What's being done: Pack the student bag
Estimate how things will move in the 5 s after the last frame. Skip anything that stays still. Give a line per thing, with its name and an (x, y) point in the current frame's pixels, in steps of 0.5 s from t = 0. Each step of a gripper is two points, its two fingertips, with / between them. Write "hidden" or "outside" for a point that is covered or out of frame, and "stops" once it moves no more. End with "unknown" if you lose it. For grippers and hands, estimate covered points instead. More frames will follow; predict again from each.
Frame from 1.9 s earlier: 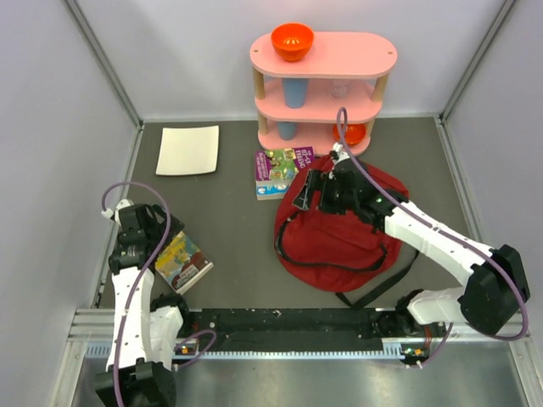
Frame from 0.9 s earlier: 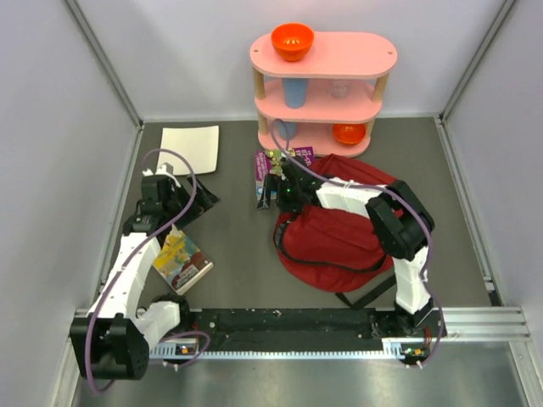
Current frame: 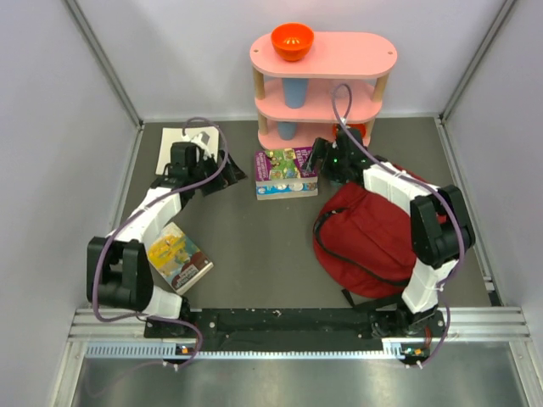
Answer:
purple book: (285, 166) (285, 166) (278, 167) (247, 180) (239, 184) stops
light blue book: (287, 180) (287, 180) (274, 181) (245, 195) (238, 198) stops
small blue wallet: (341, 170) (341, 170) (341, 170) (341, 170) (341, 170) (341, 170) (339, 170) (319, 184) (295, 206) (264, 239) (228, 231)
robot's left gripper: (225, 186)/(246, 177) (242, 179)/(260, 171) (240, 189)/(258, 180) (189, 185)/(215, 177) (191, 200)/(217, 193) (196, 202)/(222, 196) (199, 206)/(224, 200) (203, 208)/(228, 203) (200, 209)/(225, 203) (190, 213)/(217, 206) (176, 218)/(203, 208)
robot's right gripper: (302, 169)/(324, 176) (300, 171)/(321, 178) (282, 175)/(302, 179) (248, 194)/(269, 192) (291, 178)/(314, 179) (333, 171)/(356, 178) (333, 170)/(349, 174) (329, 177)/(329, 177) (308, 209)/(308, 209) (275, 241)/(275, 241) (225, 226)/(241, 230)

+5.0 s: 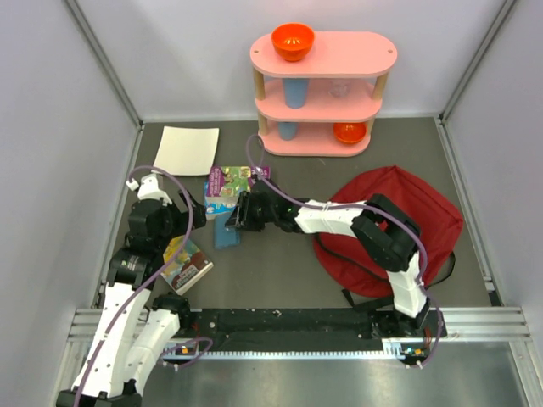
red backpack: (384, 231) (384, 231) (384, 231) (382, 229) (370, 222) (348, 214) (338, 210) stops
robot's left gripper: (176, 217)/(203, 207) (196, 211)/(222, 205) (288, 193)/(309, 199) (308, 215)/(328, 220) (311, 226)/(323, 229) (285, 222)/(307, 226) (234, 187)/(260, 188) (204, 180)/(227, 173) (204, 186)/(224, 176) (212, 186)/(230, 175) (218, 189)/(235, 179)
robot's right gripper: (226, 225)/(235, 228) (299, 200)/(324, 209) (415, 215)/(429, 244) (423, 243)/(436, 272) (385, 231)/(406, 251) (360, 208)/(383, 222) (346, 177)/(368, 188) (277, 184)/(296, 193) (252, 176)/(270, 186) (250, 173)/(267, 184) (259, 185)/(267, 190)

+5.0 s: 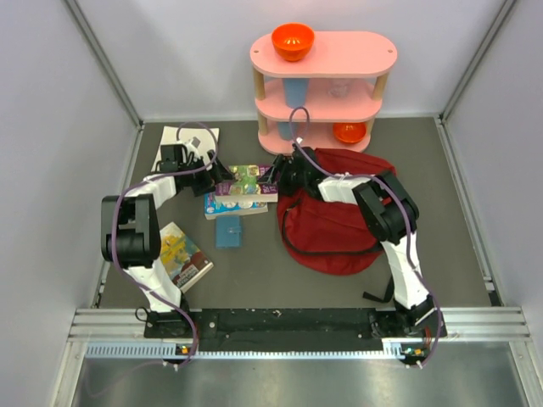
purple book: (247, 183) (261, 191) (279, 191) (283, 206) (282, 210) (283, 213) (288, 215) (317, 212) (345, 209) (384, 210) (408, 215)
robot's left gripper: (218, 189)/(235, 179) (216, 182)/(234, 173) (230, 194)/(245, 194) (249, 185)/(260, 191) (258, 194)/(262, 200) (263, 199)/(263, 201) (266, 199)/(264, 200) (264, 199)/(263, 202) (264, 195)/(265, 202) (267, 199)/(283, 214) (320, 221)/(332, 247)
robot's right gripper: (257, 183)/(267, 190) (267, 186)/(270, 188) (298, 193)/(300, 194) (305, 206)/(306, 207) (303, 209)/(304, 210) (301, 210)/(307, 212) (299, 215)/(304, 210) (299, 221)/(300, 218) (299, 221)/(300, 221) (378, 216)/(382, 219) (436, 223)/(440, 227)

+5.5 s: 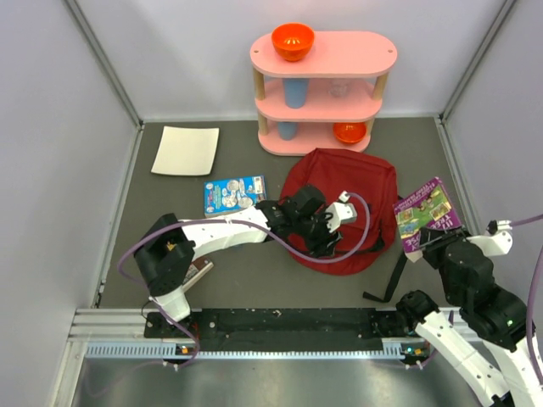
red backpack: (338, 210) (338, 210) (338, 210) (331, 221) (317, 226) (310, 228) (308, 221) (308, 216) stops
purple book: (428, 219) (421, 223) (417, 226) (411, 222) (378, 200) (375, 181) (393, 206) (366, 238) (349, 228) (347, 218) (334, 214)
light blue book: (235, 197) (235, 197) (235, 197) (235, 197) (226, 198) (210, 206) stops
small blue wallet: hidden (228, 231) (228, 231) hidden (225, 236) (217, 248) stops
robot's left gripper: (328, 241)/(332, 255) (332, 247)/(333, 250) (333, 238)/(333, 238) (319, 240)/(319, 240) (318, 241)/(318, 241) (329, 223)/(329, 223) (317, 168)/(317, 168) (322, 172)/(322, 172) (329, 177)/(329, 177) stops
robot's right gripper: (425, 228)/(428, 232) (418, 231)/(422, 235) (415, 233)/(419, 237) (413, 229)/(418, 233) (365, 204)/(369, 206) (380, 180)/(385, 182) (395, 217)/(399, 219) (370, 250)/(373, 253) (356, 230)/(357, 234) (352, 221)/(353, 226) (331, 212)/(332, 216)

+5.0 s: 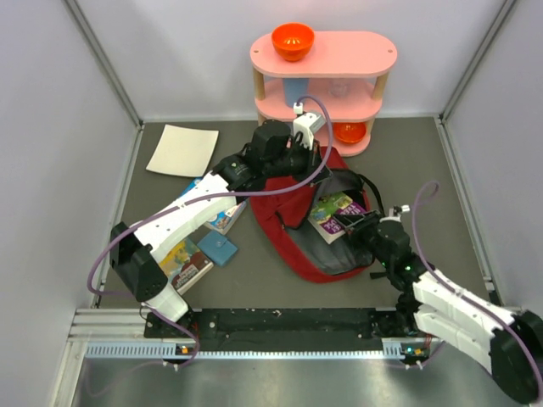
purple book: (335, 215) (326, 205) (316, 195) (316, 197) (316, 198) (315, 197) (314, 194) (312, 192) hidden hidden hidden
robot's left gripper: (331, 174)/(331, 174) (332, 175)/(332, 175) (333, 176)/(333, 176) (330, 178)/(330, 178) (328, 177)/(328, 177) (328, 180)/(328, 180) (319, 186)/(319, 186) (309, 193)/(315, 196) (255, 192)/(280, 200) (211, 202)/(238, 197) (195, 206)/(220, 195)
robot's right gripper: (333, 216)/(334, 220) (321, 198)/(321, 202) (312, 190)/(313, 193) (308, 191)/(315, 211) (317, 206)/(324, 218) (311, 213)/(314, 218) (317, 209)/(327, 220) (359, 217)/(369, 228) (336, 200)/(356, 207) (296, 198)/(318, 200) (258, 171)/(279, 170)

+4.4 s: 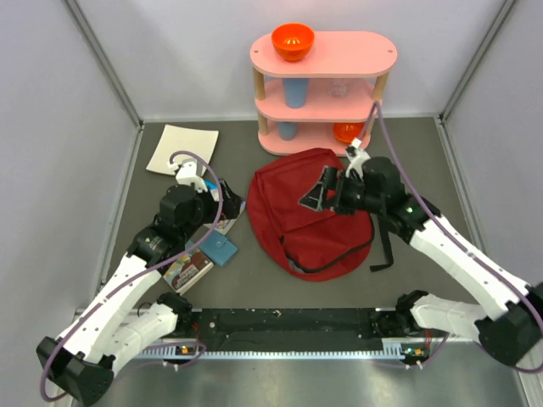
light blue book: (210, 206) (210, 206) (210, 206) (210, 206) (210, 206) (210, 206) (213, 203) (218, 201) (220, 200) (221, 200) (227, 179)
robot's left gripper: (213, 201)/(240, 198) (196, 206)/(220, 195) (198, 211)/(220, 197) (198, 215)/(218, 200) (200, 220)/(219, 204) (203, 224)/(221, 209) (209, 222)/(223, 209) (216, 218)/(220, 214) (219, 212)/(225, 206) (223, 205)/(223, 205) (224, 189)/(224, 189)
robot's right gripper: (300, 202)/(321, 204) (260, 173)/(282, 172) (238, 179)/(259, 172) (231, 178)/(250, 170) (230, 192)/(247, 185) (224, 198)/(240, 192) (223, 202)/(236, 197) (231, 195)/(240, 193) (234, 194)/(243, 193) (234, 195)/(244, 194) (239, 185)/(253, 182)

